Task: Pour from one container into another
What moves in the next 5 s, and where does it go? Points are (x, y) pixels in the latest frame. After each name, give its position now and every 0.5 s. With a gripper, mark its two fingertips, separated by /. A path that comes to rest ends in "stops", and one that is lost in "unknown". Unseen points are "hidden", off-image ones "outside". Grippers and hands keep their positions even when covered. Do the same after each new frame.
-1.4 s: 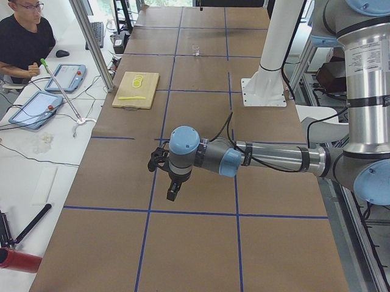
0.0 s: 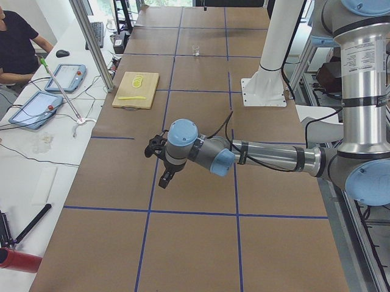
robot's left gripper: (165, 181)/(176, 165) (173, 154)/(181, 138) (179, 136)/(184, 122) (185, 133)/(189, 120) (190, 134)/(193, 122) (189, 136)/(191, 123) (188, 141)/(189, 129) (187, 142)/(188, 131) (187, 143)/(188, 132) stops

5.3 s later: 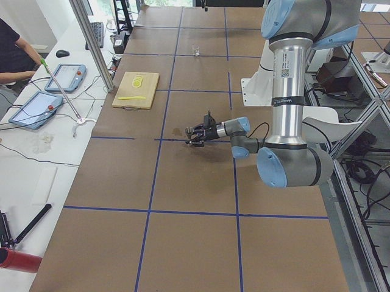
steel jigger: (190, 137) (189, 132) (188, 126) (188, 111) (190, 94) (190, 85) stops
robot's left gripper: (186, 142)/(187, 135) (186, 139)/(187, 137) (185, 134)/(186, 131) (185, 115)/(186, 112) (187, 92)/(188, 90) (189, 87)/(190, 85) stops
robot's right gripper: (206, 12)/(203, 10) (206, 12)/(203, 10) (206, 12)/(203, 10) (205, 14)/(201, 11) (203, 21)/(199, 18) (204, 39)/(201, 35) (205, 47)/(203, 42) (206, 49)/(205, 43) (204, 51)/(204, 45) (203, 54)/(202, 48) (199, 55)/(199, 49)

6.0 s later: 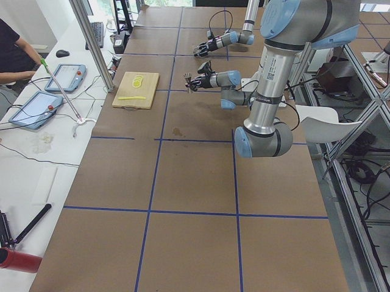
steel jigger: (188, 83) (190, 83) (193, 82) (195, 82) (198, 80) (201, 77) (201, 75) stops
small clear glass cup: (196, 50) (194, 48) (193, 45) (191, 42) (194, 44) (198, 47) (200, 49) stops
robot's left gripper: (186, 86)/(188, 84) (186, 86)/(188, 84) (187, 86)/(188, 84) (192, 85)/(194, 83) (196, 87)/(198, 85) (199, 80)/(201, 78) (199, 77)/(201, 75) (197, 76)/(199, 74) stops
robot's right gripper: (194, 55)/(194, 50) (192, 53)/(192, 49) (189, 46)/(189, 42) (189, 45)/(187, 40) (191, 49)/(189, 44) (195, 51)/(193, 46) (197, 54)/(195, 48) stops

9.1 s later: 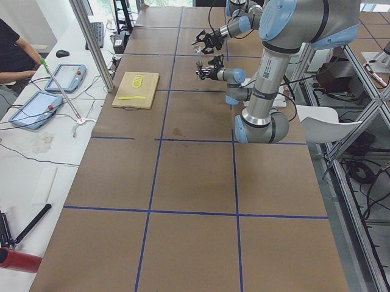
steel jigger: (199, 71) (199, 71) (199, 71) (199, 70) (199, 70) (199, 70) (199, 69) (197, 75) (195, 83) (193, 91) (195, 128)
robot's left gripper: (197, 73)/(199, 72) (197, 73)/(199, 71) (197, 72)/(199, 71) (197, 72)/(199, 71) (197, 72)/(199, 71) (197, 72)/(199, 71) (197, 72)/(199, 70) (194, 77)/(196, 75) (192, 85)/(194, 83) (189, 98)/(190, 96) (191, 131)/(193, 129)
robot's right gripper: (195, 51)/(191, 44) (195, 51)/(191, 44) (195, 51)/(191, 44) (195, 50)/(191, 43) (194, 49)/(191, 43) (194, 49)/(190, 42) (194, 49)/(190, 41) (196, 46)/(193, 39) (198, 46)/(197, 41) stops

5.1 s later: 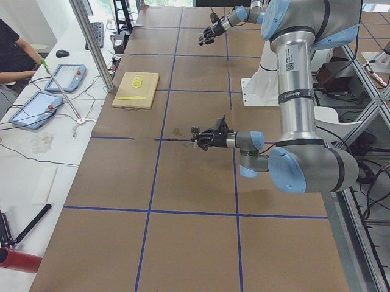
steel jigger: (195, 137) (193, 150) (194, 154) (195, 155) (196, 156) (196, 157) stops
robot's left gripper: (191, 137)/(193, 134) (189, 154)/(190, 151) (190, 155)/(191, 152) (192, 157)/(193, 154) (192, 158)/(193, 155) (194, 160)/(195, 156) (194, 159)/(195, 156) (194, 159)/(195, 156) (194, 163)/(198, 152) (194, 163)/(198, 151) (197, 164)/(201, 152)

